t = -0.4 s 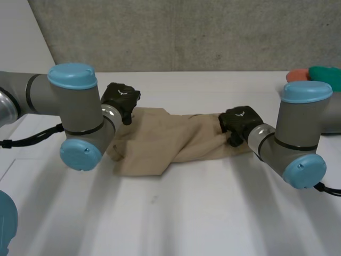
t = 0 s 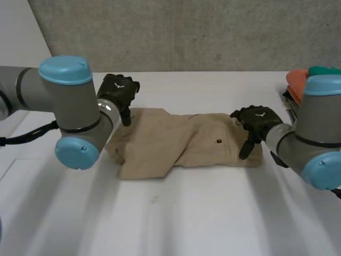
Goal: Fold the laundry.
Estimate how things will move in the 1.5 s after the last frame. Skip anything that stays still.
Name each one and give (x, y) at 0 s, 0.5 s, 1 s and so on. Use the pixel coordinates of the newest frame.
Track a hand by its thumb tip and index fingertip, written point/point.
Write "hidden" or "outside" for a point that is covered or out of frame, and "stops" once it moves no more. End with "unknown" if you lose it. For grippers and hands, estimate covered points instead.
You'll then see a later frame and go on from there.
tan shorts: (180, 142) (180, 142) (194, 147) (194, 148)
left black-gloved robot hand: (126, 124)/(137, 88) (128, 122)/(140, 83) (129, 122)/(142, 78) (116, 117)/(127, 70)
right black-gloved robot hand: (242, 156)/(232, 116) (247, 168)/(240, 134) (258, 139)/(254, 126) (180, 125)/(168, 115)

